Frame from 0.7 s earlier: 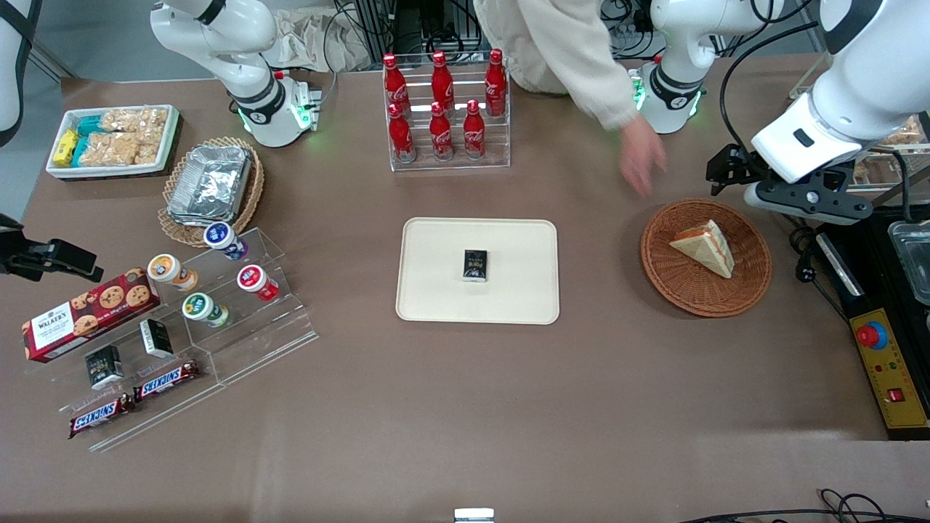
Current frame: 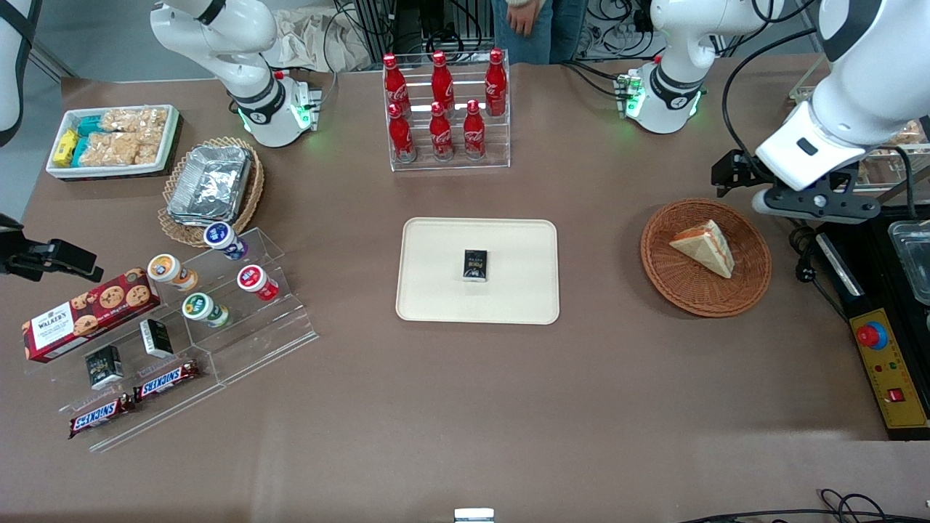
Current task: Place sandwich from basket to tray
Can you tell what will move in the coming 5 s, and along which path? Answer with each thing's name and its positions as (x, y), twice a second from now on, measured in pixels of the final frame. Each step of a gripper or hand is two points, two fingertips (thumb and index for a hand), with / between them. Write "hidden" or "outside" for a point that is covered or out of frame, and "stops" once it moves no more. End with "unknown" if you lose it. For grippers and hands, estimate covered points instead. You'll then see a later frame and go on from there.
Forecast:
wrapped triangular sandwich: (705, 247) (705, 247) (705, 247) (705, 247) (705, 247) (705, 247) (705, 247) (715, 248) (702, 237) (620, 233) (571, 246)
human hand: (532, 25)/(525, 35) outside outside outside (520, 5)/(514, 13) (491, 9)/(486, 17) (435, 20)/(429, 30) (404, 21)/(399, 31) (419, 28)/(414, 39) (456, 16)/(450, 27) (457, 16)/(452, 27)
gripper: (719, 193)/(778, 199) (763, 206)/(812, 183) (762, 200)/(794, 164) (727, 230)/(751, 195) (705, 244)/(725, 211) (695, 249)/(713, 217) (698, 249)/(711, 226) (710, 247)/(717, 237) (710, 215)/(720, 211) (616, 205)/(627, 205) (569, 228)/(578, 230)

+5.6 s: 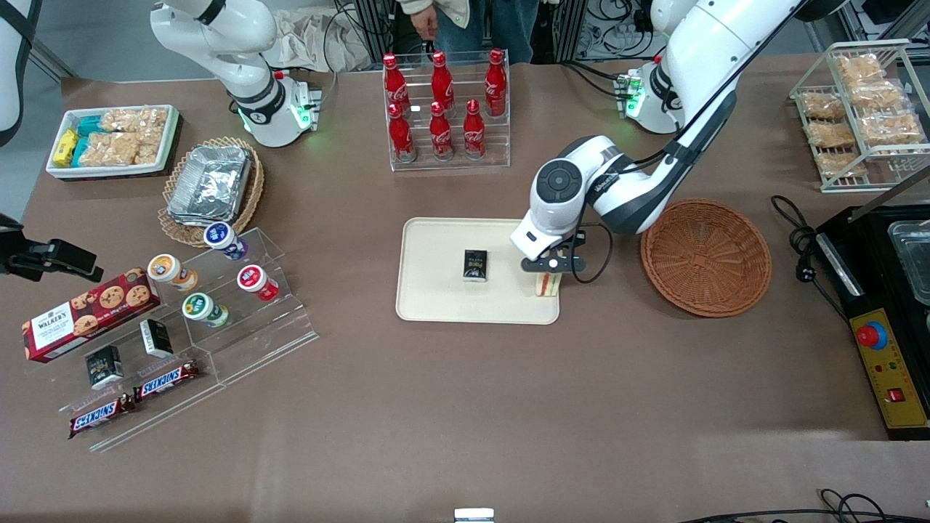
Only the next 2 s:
human hand: (436, 29)/(432, 41) (436, 40)/(430, 52) (489, 28)/(481, 38) (548, 16)/(540, 25) (573, 18)/(565, 27)
gripper: (546, 251)/(555, 251) (536, 251)/(545, 251) (527, 255)/(561, 254) (545, 245)/(593, 238) (634, 236)/(690, 236)

